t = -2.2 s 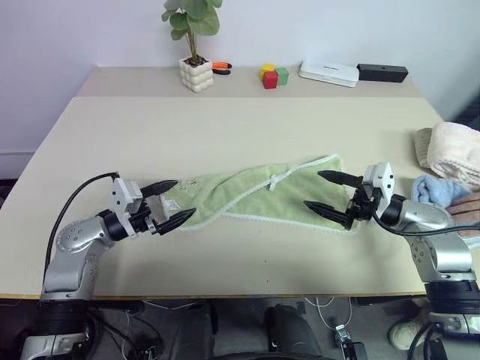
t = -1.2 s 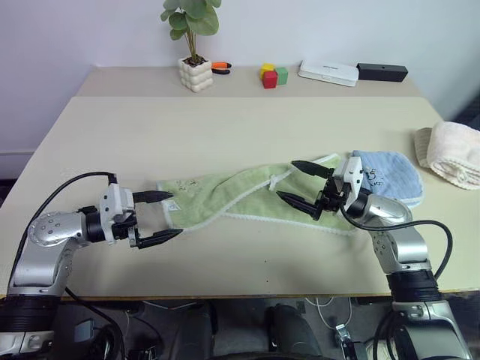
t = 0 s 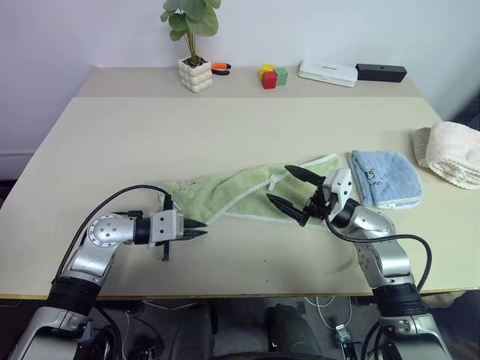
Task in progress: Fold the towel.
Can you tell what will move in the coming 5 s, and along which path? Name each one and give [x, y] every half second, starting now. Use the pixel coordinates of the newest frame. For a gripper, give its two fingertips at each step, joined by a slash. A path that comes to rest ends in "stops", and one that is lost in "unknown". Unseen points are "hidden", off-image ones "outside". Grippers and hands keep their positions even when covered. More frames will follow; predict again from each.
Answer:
green towel: [263, 196] [263, 196] [263, 195] [262, 195] [262, 195] [262, 196] [259, 192] [250, 170] [245, 151] [241, 156] [242, 157]
left gripper: [208, 225]/[208, 232] [198, 211]/[197, 213] [184, 195]/[184, 198] [182, 203]/[182, 205] [185, 211]/[185, 214] [185, 211]/[185, 213] [177, 172]/[177, 175] [150, 91]/[151, 93] [138, 80]/[142, 83] [170, 137]/[176, 141] [188, 138]/[191, 141]
right gripper: [284, 166]/[266, 194] [284, 166]/[266, 194] [299, 160]/[281, 188] [319, 147]/[308, 178] [316, 148]/[314, 171] [322, 158]/[321, 165] [319, 151]/[319, 154] [322, 107]/[321, 110] [330, 88]/[330, 91] [315, 113]/[316, 117] [313, 119]/[314, 122]

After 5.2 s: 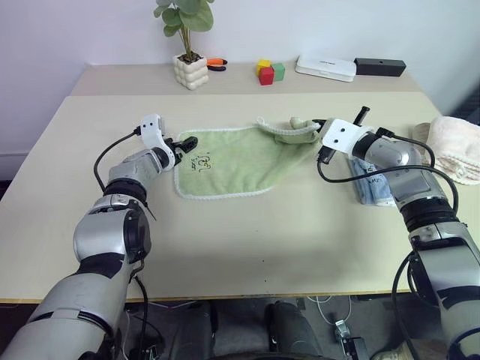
green towel: [242, 157] [242, 156] [234, 120] [235, 148] [236, 185] [238, 187] [237, 187] [238, 186] [231, 148] [214, 114] [229, 158]
left gripper: [195, 138]/[197, 142] [184, 137]/[187, 139] [167, 72]/[170, 74] [154, 110]/[161, 120] [139, 171]/[158, 198] [139, 166]/[155, 193] [166, 169]/[173, 182] [167, 177]/[171, 181] [157, 114]/[159, 117] [141, 77]/[143, 79] [145, 151]/[147, 153]
right gripper: [312, 121]/[313, 124] [314, 124]/[315, 128] [327, 80]/[326, 84] [326, 132]/[327, 136] [321, 195]/[323, 199] [317, 196]/[320, 200] [317, 196]/[320, 200] [317, 193]/[319, 197] [320, 126]/[320, 129] [326, 112]/[326, 116] [340, 177]/[339, 182]

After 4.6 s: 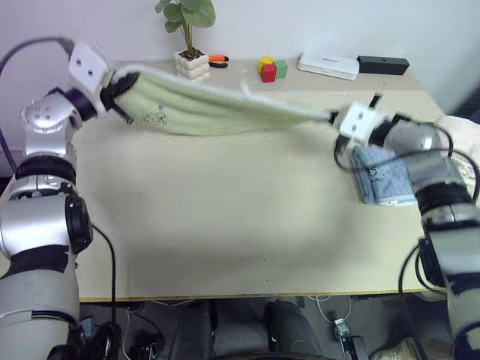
green towel: [210, 107] [234, 171] [242, 211] [240, 210] [239, 207] stops
left gripper: [138, 72]/[139, 74] [147, 171]/[149, 173] [144, 217]/[146, 219] [150, 187]/[153, 189] [158, 180]/[161, 181] [163, 178]/[166, 180] [160, 174]/[169, 186] [155, 150]/[165, 163] [165, 132]/[167, 134] [205, 163]/[207, 165] [177, 168]/[179, 169]
right gripper: [328, 113]/[328, 117] [343, 193]/[342, 198] [357, 237]/[355, 243] [345, 212]/[343, 218] [337, 198]/[335, 203] [335, 195]/[334, 201] [333, 188]/[332, 205] [324, 163]/[324, 180] [309, 148]/[307, 151] [289, 178]/[287, 179] [329, 181]/[327, 183]

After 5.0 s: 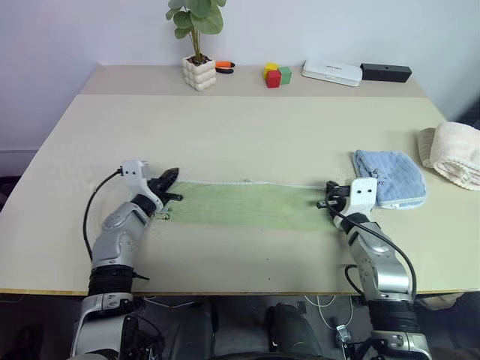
green towel: [240, 205] [237, 205] [238, 205] [239, 205] [241, 205] [240, 205] [237, 205] [237, 203] [233, 201] [221, 201] [211, 200]
left gripper: [177, 168]/[179, 169] [162, 172]/[172, 173] [167, 160]/[187, 178] [189, 169]/[198, 197] [193, 174]/[200, 205] [192, 175]/[201, 205] [191, 174]/[201, 203] [190, 173]/[201, 202] [189, 173]/[200, 201] [184, 175]/[195, 203] [170, 180]/[181, 211]
right gripper: [329, 181]/[327, 183] [325, 173]/[313, 175] [337, 184]/[319, 187] [345, 216]/[344, 222] [337, 220]/[343, 233] [337, 218]/[343, 233] [330, 204]/[337, 228] [332, 199]/[334, 205] [322, 191]/[324, 195] [283, 191]/[286, 196] [240, 200]/[242, 202]

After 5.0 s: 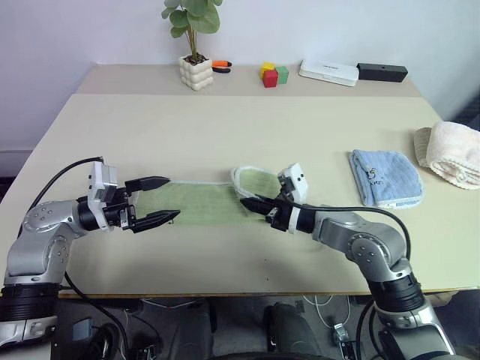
left gripper: [170, 180]/[181, 211] [166, 178]/[179, 209] [168, 175]/[181, 205] [173, 174]/[186, 204] [175, 175]/[188, 203] [163, 188]/[179, 209] [153, 202]/[164, 205] [154, 224]/[159, 218] [145, 231]/[148, 218] [144, 228]/[145, 212] [146, 218]/[145, 209]
right gripper: [240, 200]/[242, 202] [231, 211]/[229, 214] [229, 201]/[214, 214] [240, 179]/[233, 187] [245, 175]/[243, 177] [239, 186]/[237, 188] [228, 178]/[226, 180] [227, 201]/[226, 204] [242, 189]/[238, 199] [276, 173]/[267, 211] [284, 174]/[274, 211]

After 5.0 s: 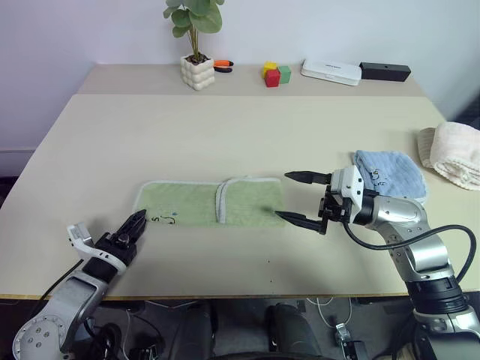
green towel: [209, 202] [211, 202] [223, 199] [238, 194] [253, 197] stops
left gripper: [146, 218]/[145, 209] [149, 213]/[150, 209] [190, 202]/[192, 201] [239, 192]/[242, 194] [271, 203]/[276, 208] [280, 209]/[292, 224] [252, 179]/[262, 190] [236, 167]/[238, 169] [240, 172]/[242, 174] [238, 174]/[242, 176] [233, 157]/[253, 160]
right gripper: [284, 174]/[275, 211] [286, 176]/[276, 212] [307, 178]/[295, 213] [332, 179]/[318, 211] [340, 184]/[323, 216] [337, 181]/[320, 212] [310, 155]/[297, 174] [274, 163]/[270, 166] [274, 183]/[271, 185] [293, 185]/[290, 186] [299, 164]/[293, 166]

